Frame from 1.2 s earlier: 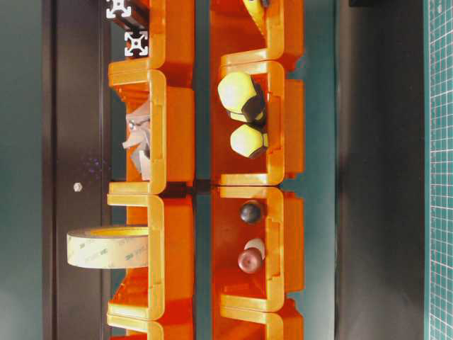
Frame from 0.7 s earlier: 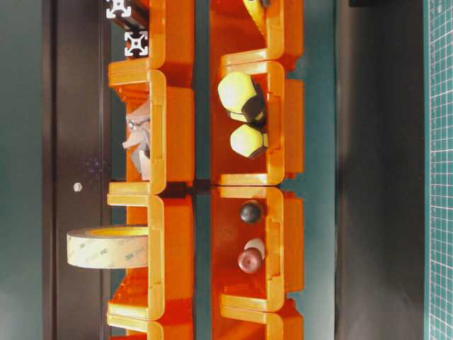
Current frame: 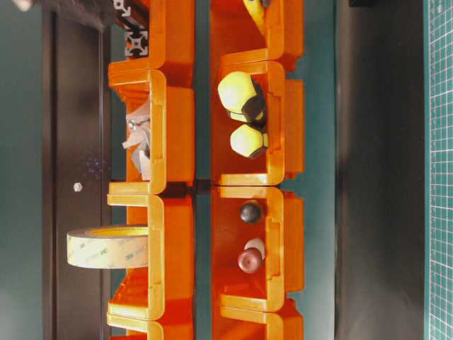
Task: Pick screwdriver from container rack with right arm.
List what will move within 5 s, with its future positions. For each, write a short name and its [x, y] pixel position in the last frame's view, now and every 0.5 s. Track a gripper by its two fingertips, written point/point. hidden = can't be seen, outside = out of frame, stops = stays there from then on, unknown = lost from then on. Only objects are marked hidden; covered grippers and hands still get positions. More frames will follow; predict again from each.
large yellow-black screwdriver: [242, 98] [242, 98] [242, 98] [242, 98] [242, 98] [243, 96] [225, 66] [210, 34] [215, 16] [238, 16] [307, 63]
black robot gripper: [102, 30]/[112, 21] [148, 55]/[155, 46] [165, 58]/[202, 42] [182, 89]/[261, 66] [212, 117]/[285, 104] [226, 111]/[269, 106] [201, 72]/[244, 69] [180, 37]/[222, 34] outside outside outside

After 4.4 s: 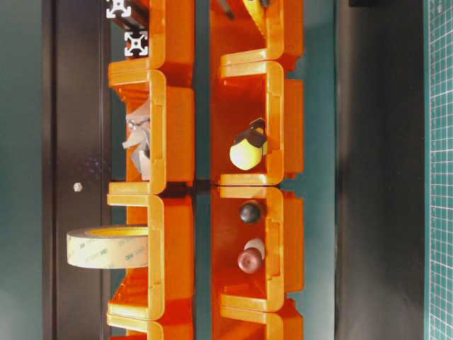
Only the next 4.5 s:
large yellow-black screwdriver: [224, 7] [293, 54] [362, 100] [431, 147] [446, 205] [450, 248] stops
black robot gripper: outside outside outside [415, 161]/[452, 140] [443, 145]/[452, 124] [437, 111]/[443, 95] outside outside outside outside

